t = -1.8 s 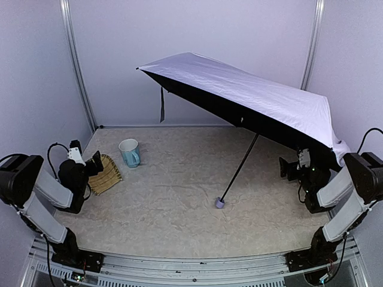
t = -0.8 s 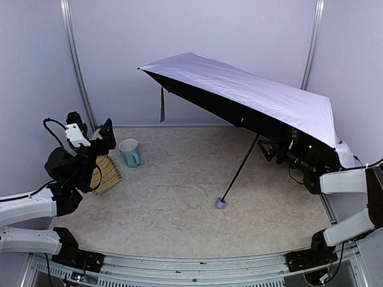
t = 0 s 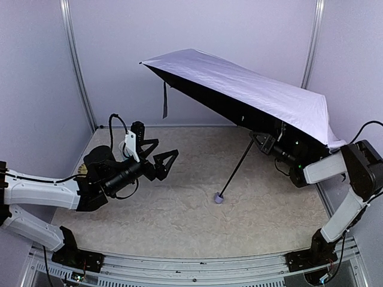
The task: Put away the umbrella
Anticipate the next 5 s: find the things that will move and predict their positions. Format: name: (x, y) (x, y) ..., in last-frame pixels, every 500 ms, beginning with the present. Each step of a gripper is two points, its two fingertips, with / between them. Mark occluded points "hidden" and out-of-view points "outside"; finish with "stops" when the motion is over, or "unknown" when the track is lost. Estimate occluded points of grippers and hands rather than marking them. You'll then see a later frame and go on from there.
lilac folding umbrella: (248, 104) (226, 93) (211, 89) (209, 86) (207, 75) (214, 73) (214, 72) (214, 71) (218, 71) (217, 75) (214, 80)
robot's left gripper: (158, 141)/(177, 152) (189, 156)/(202, 167) (201, 162)/(208, 168) (210, 167)/(210, 167) (209, 171)/(209, 171) (209, 169)/(210, 170) (210, 168)/(210, 168) (212, 168)/(212, 169) (213, 169)/(214, 170) (212, 167)/(213, 168) (212, 165)/(213, 165)
robot's right gripper: (250, 133)/(251, 133) (229, 121)/(229, 121) (212, 112)/(212, 112) (209, 110)/(209, 110) (215, 84)/(215, 87) (219, 72)/(217, 76) (223, 69)/(220, 74) (229, 63)/(225, 69) (226, 63)/(222, 68) (222, 69)/(221, 69) (223, 74)/(226, 79)

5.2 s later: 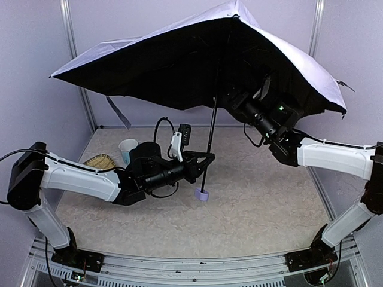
lilac folding umbrella: (212, 73) (209, 72) (215, 67) (214, 73) (212, 92) (209, 109) (206, 119) (203, 132) (205, 142) (220, 136) (243, 92)
robot's left gripper: (212, 156)/(213, 156) (209, 151)/(210, 151) (209, 149)/(210, 149) (208, 151)/(210, 152) (209, 153)/(210, 153) (205, 160)/(206, 160) (196, 168)/(197, 169) (196, 170)/(197, 171) (199, 181)/(199, 182) (190, 143)/(197, 153) (164, 147)/(176, 159)
robot's right gripper: (220, 79)/(231, 85) (216, 80)/(231, 83) (210, 68)/(226, 71) (213, 67)/(223, 69) (215, 69)/(218, 69) (196, 91)/(199, 90) (197, 108)/(199, 107) (195, 112)/(198, 111) (197, 124)/(200, 124) (213, 94)/(216, 93) (249, 28)/(253, 27)

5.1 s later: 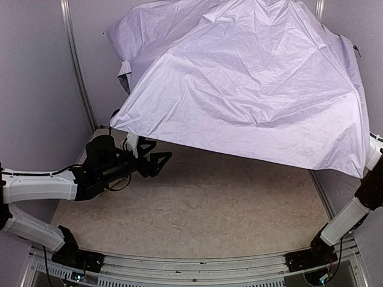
lilac folding umbrella: (245, 87) (238, 117) (217, 167) (222, 138) (228, 120) (232, 106) (228, 144) (222, 192) (217, 180) (217, 155) (222, 134)
robot's left gripper: (156, 143)/(170, 153) (82, 110)/(100, 103) (100, 117)/(118, 113) (107, 112)/(126, 111) (115, 101)/(131, 108) (122, 101)/(137, 113) (95, 107)/(115, 105) (99, 105)/(119, 103) (111, 106)/(132, 108) (140, 108)/(156, 121) (150, 113)/(164, 131)
robot's right gripper: (253, 21)/(257, 21) (251, 42)/(255, 41) (227, 164)/(229, 162) (238, 116)/(241, 114) (235, 96)/(237, 93) (241, 72)/(243, 68) (245, 78)/(248, 75) (230, 184)/(231, 181) (230, 173)/(232, 170) (227, 138)/(229, 134) (236, 118)/(238, 114)

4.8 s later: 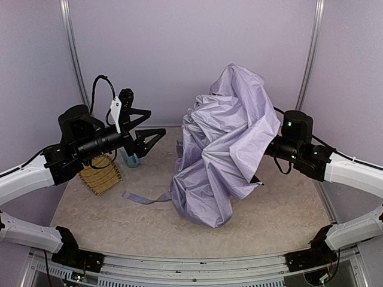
lilac folding umbrella: (220, 146) (225, 119) (221, 117) (204, 185) (201, 193) (203, 193) (206, 192) (202, 195) (188, 201) (189, 194) (190, 191)
robot's left gripper: (150, 113)/(164, 130) (148, 111)/(163, 129) (141, 108)/(158, 125) (157, 134)/(171, 152) (173, 161)/(181, 185) (169, 156)/(180, 176) (166, 174)/(178, 181) (181, 190)/(190, 197) (179, 194)/(187, 199) (181, 182)/(189, 186) (166, 142)/(181, 149)
robot's right gripper: (230, 136)/(232, 131) (247, 71)/(250, 68) (231, 116)/(232, 112) (216, 194)/(216, 190) (213, 205)/(216, 189) (223, 205)/(230, 188) (240, 194)/(254, 190) (238, 202)/(249, 201) (218, 207)/(229, 205) (218, 209)/(232, 205) (218, 204)/(234, 195)

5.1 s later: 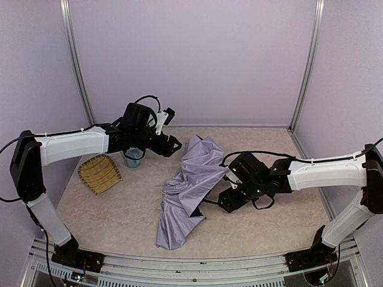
lilac folding umbrella: (190, 191) (189, 191) (189, 191) (189, 191) (189, 191) (189, 191) (189, 191) (190, 191) (194, 193) (199, 193) (199, 194)
robot's left gripper: (166, 139)/(181, 147) (202, 169)/(206, 191) (199, 179)/(200, 179) (187, 168)/(195, 187) (155, 170)/(165, 174) (162, 192)/(170, 196) (165, 195)/(172, 198) (165, 194)/(173, 198) (167, 193)/(175, 197) (170, 176)/(182, 183) (156, 155)/(171, 162)
robot's right gripper: (219, 204)/(234, 195) (211, 202)/(222, 190) (223, 194)/(235, 182) (230, 195)/(243, 194) (225, 203)/(236, 203) (224, 203)/(232, 204) (221, 198)/(229, 199) (221, 198)/(229, 199) (222, 201)/(233, 202) (230, 199)/(253, 199) (221, 154)/(243, 144)

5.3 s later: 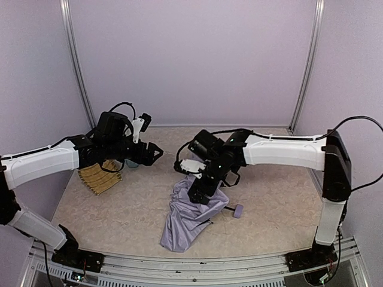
lilac folding umbrella: (198, 194) (195, 190) (193, 177) (197, 107) (209, 158) (203, 164) (185, 148) (183, 151) (181, 154) (178, 152) (178, 127)
robot's left gripper: (146, 147)/(162, 153) (145, 149)/(161, 155) (137, 139)/(154, 144) (123, 124)/(142, 127) (136, 131)/(155, 134) (151, 132)/(169, 139) (172, 119)/(184, 134) (168, 120)/(174, 136) (177, 129)/(178, 131) (187, 127)/(190, 130) (185, 136)/(189, 138)
robot's right gripper: (192, 200)/(204, 179) (189, 206)/(194, 195) (191, 183)/(194, 177) (203, 109)/(208, 104) (225, 203)/(229, 199) (211, 145)/(212, 144) (199, 128)/(200, 127) (194, 135)/(194, 134) (195, 140)/(196, 137) (219, 151)/(235, 126) (238, 148)/(259, 126)

